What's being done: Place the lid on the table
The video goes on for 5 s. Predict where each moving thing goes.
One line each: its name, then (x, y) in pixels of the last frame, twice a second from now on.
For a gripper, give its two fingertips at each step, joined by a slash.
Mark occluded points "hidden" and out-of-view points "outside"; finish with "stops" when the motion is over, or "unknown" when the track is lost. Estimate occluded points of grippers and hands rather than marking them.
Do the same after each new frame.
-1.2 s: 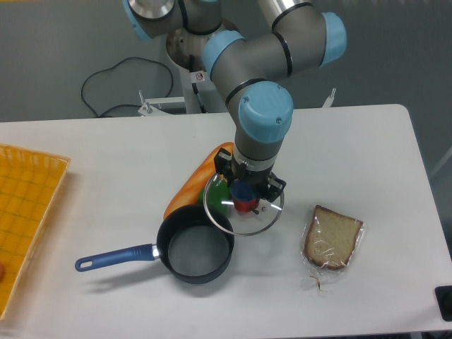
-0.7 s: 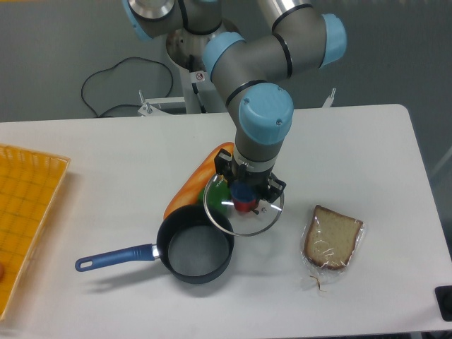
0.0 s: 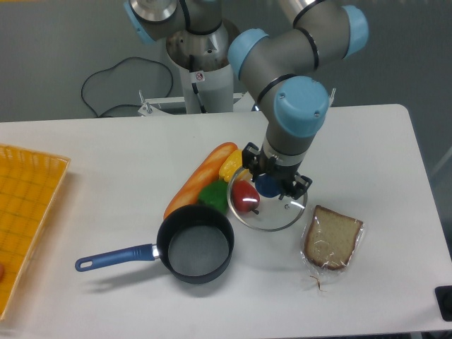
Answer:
glass lid with blue knob: (268, 198) (294, 185) (319, 171) (331, 165) (342, 160) (343, 163) (340, 165) (337, 166) stops
gripper: (278, 192)/(261, 180) (306, 181)/(290, 169) (332, 167)/(316, 155) (342, 164)/(327, 151) (357, 156)/(342, 144) (355, 161)/(341, 149) (352, 163)/(338, 151) (349, 164)/(335, 152) stops

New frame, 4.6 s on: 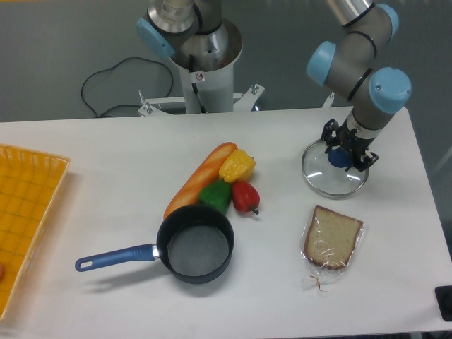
gripper: (347, 165)/(333, 153) (347, 166)/(332, 153) (347, 166)/(332, 153) (347, 167)/(332, 153) (348, 167)/(331, 152) (349, 168)/(331, 151) (351, 169)/(330, 150) (359, 168)/(334, 145) (372, 165)/(344, 143) (372, 170)/(343, 145) (381, 171)/(351, 144)

